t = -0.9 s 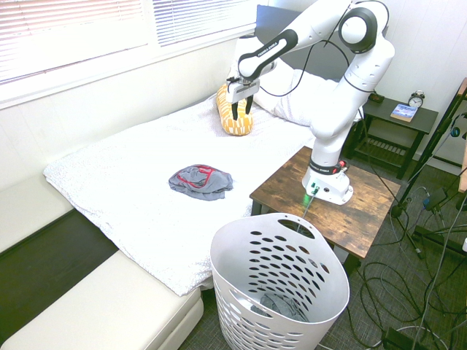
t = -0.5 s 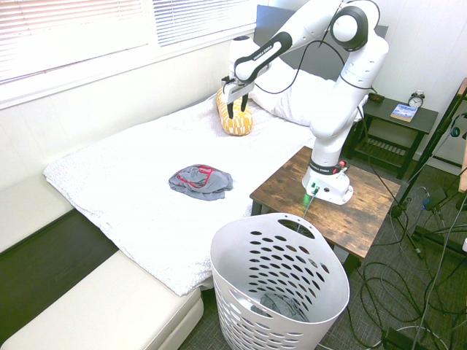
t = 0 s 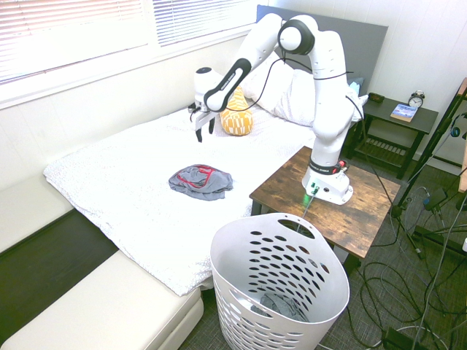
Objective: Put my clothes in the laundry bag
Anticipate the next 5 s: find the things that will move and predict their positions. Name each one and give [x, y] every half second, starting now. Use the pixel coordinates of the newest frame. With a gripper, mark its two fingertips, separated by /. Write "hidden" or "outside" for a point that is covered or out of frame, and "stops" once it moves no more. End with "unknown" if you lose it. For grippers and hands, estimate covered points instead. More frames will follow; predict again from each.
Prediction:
gray garment with red trim: [201, 182] [201, 182] [201, 182] [201, 182] [201, 182] [200, 182] [195, 167] [190, 139] [204, 131] [221, 137] [240, 161]
robot gripper: [200, 142]/[211, 134] [200, 172]/[210, 164] [206, 184]/[216, 176] [208, 185]/[216, 178] [209, 184]/[215, 178] [209, 179]/[211, 176] [196, 152]/[198, 149] [187, 112]/[189, 109] [204, 97]/[205, 94] [224, 101]/[225, 98] [245, 128]/[244, 124]

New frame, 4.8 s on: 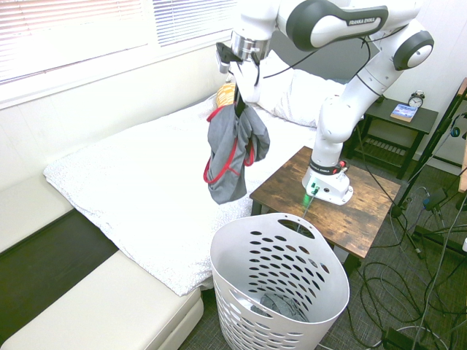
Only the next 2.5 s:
gray garment with red trim: [234, 150] [249, 178] [263, 205] [266, 241] [269, 301] [269, 302]
robot gripper: [239, 117]/[239, 113] [254, 145]/[252, 141] [269, 173]/[266, 168] [270, 176]/[264, 167] [250, 164]/[246, 154] [217, 139]/[219, 133]

